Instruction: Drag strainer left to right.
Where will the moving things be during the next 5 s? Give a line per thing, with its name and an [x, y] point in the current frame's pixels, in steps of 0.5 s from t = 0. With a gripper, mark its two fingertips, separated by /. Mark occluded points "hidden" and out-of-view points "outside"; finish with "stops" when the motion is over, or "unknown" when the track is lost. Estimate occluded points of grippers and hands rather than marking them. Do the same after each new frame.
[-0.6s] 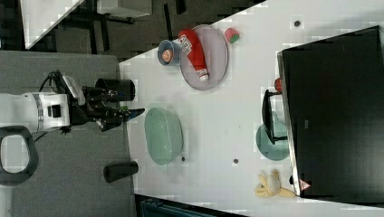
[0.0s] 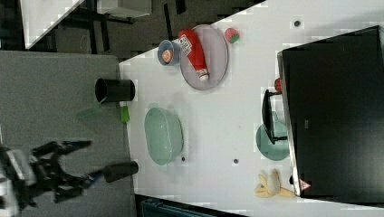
green oval strainer: [164, 135] [164, 135] [164, 136] [164, 137] [165, 137] [167, 137] [174, 135] [181, 132] [190, 130] [205, 128] [219, 127]
robot gripper: [92, 143]/[104, 172] [111, 149]/[120, 172] [129, 151]/[136, 170] [145, 145]/[150, 165] [160, 139]/[163, 161] [173, 134]/[175, 156] [180, 129]/[183, 152] [188, 123]/[190, 148] [198, 119]/[201, 145] [213, 116]/[216, 143] [227, 113]/[231, 142]

